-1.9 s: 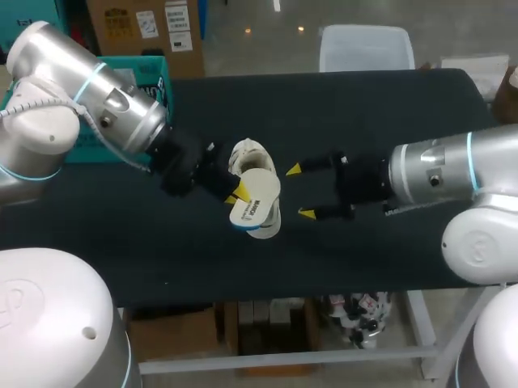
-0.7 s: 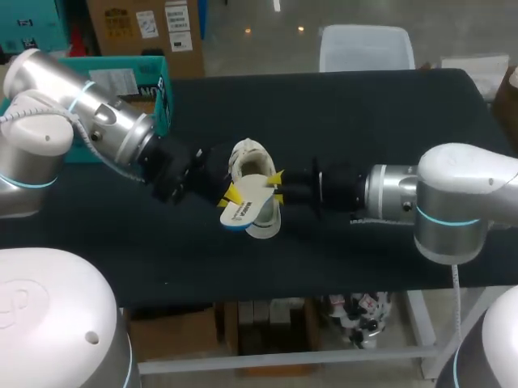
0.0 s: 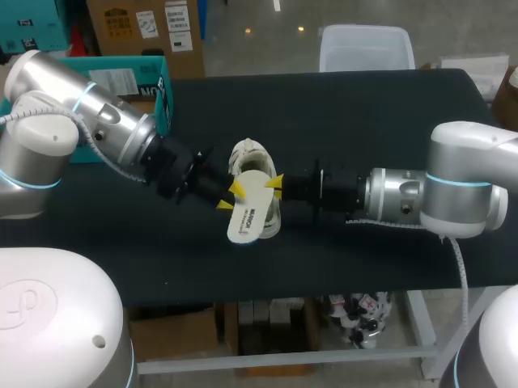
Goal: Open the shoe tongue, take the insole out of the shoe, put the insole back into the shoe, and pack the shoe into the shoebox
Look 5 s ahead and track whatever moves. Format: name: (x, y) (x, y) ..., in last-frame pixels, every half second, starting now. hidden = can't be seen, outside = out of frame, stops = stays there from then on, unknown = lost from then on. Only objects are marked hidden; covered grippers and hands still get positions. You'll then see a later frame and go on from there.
robot's left gripper: (236, 197) (234, 191) (239, 184) (241, 183) (243, 185) (243, 186) (245, 190) (245, 180) stops

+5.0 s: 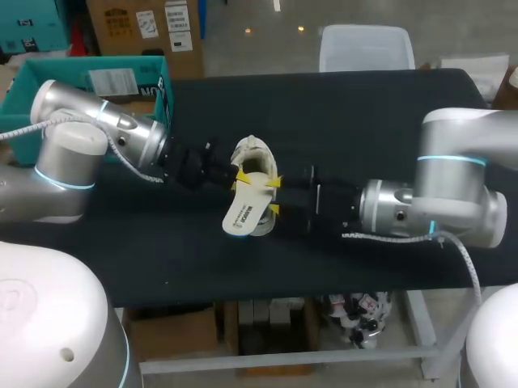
white insole with blue underside: (250, 200) (252, 196) (252, 196) (252, 193) (253, 189) (254, 186) (256, 185) (255, 185) (256, 185) (255, 181) (256, 180)
robot's right gripper: (271, 197) (269, 195) (269, 196) (263, 196) (266, 190) (267, 186) (269, 192) (268, 195) (269, 195) (267, 188) (267, 187)

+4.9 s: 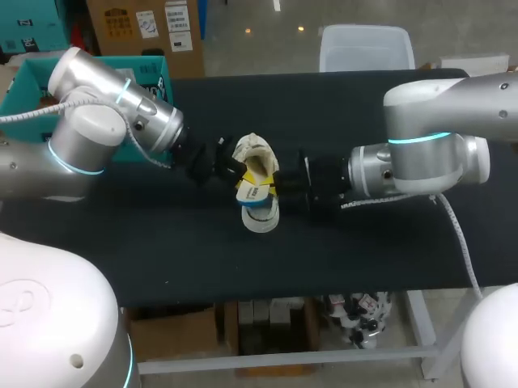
robot's right gripper: (267, 187) (267, 190) (269, 195) (266, 194) (267, 195) (266, 190) (267, 188) (270, 193) (269, 196) (270, 197) (267, 193)

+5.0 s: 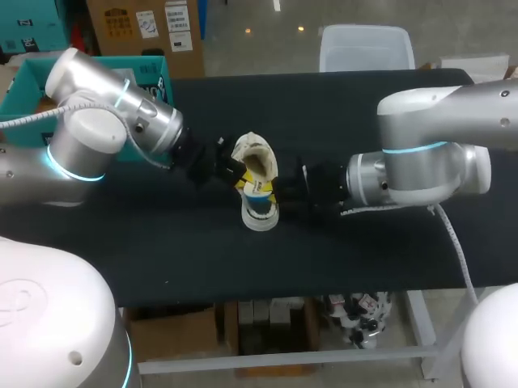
robot's left gripper: (249, 180) (252, 182) (252, 182) (251, 187) (253, 183) (255, 184) (252, 184) (242, 178) (230, 174) (207, 163) (206, 161)
robot's right gripper: (267, 193) (270, 195) (272, 199) (271, 198) (270, 193) (269, 196) (268, 199) (269, 202) (267, 207) stops

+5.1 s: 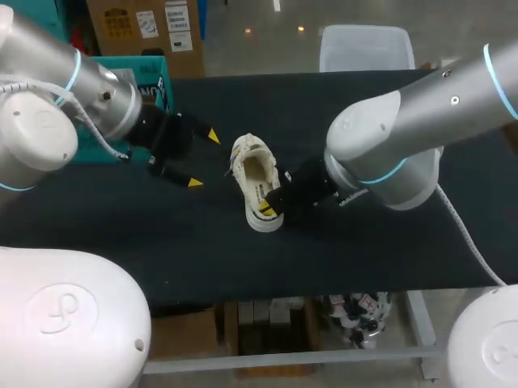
robot's left gripper: (205, 158) (196, 148) (212, 149) (211, 150) (206, 152) (199, 155) (197, 156) (191, 157) (196, 155) (214, 158) (230, 166)
robot's right gripper: (267, 210) (270, 208) (270, 207) (270, 207) (269, 209) (266, 205) (267, 194) (265, 194) (266, 206) (272, 186) (303, 171)

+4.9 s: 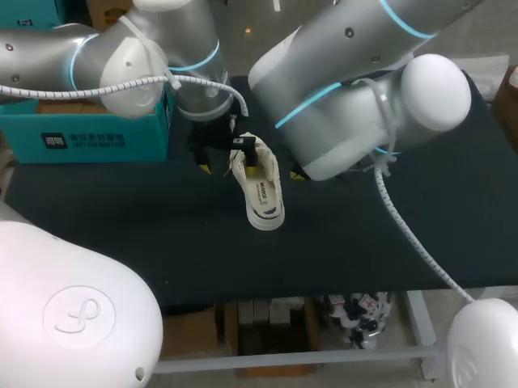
black and white canvas shoe: (259, 181) (259, 181) (259, 181) (260, 182) (250, 173) (227, 154) (176, 113) (111, 87) (85, 88) (81, 87) (80, 86)
white insole with blue underside: (259, 183) (259, 183) (259, 183) (260, 183) (250, 175) (227, 156) (176, 117) (112, 92) (86, 92) (81, 92) (81, 91)
robot's left gripper: (228, 165) (234, 169) (242, 168) (247, 166) (239, 154) (222, 134) (177, 89) (107, 53) (82, 66) stops
robot's right gripper: (297, 174) (319, 165) (325, 165) (326, 165) (327, 165) (327, 165) (327, 165) (317, 151) (320, 129) (320, 114) (321, 110)

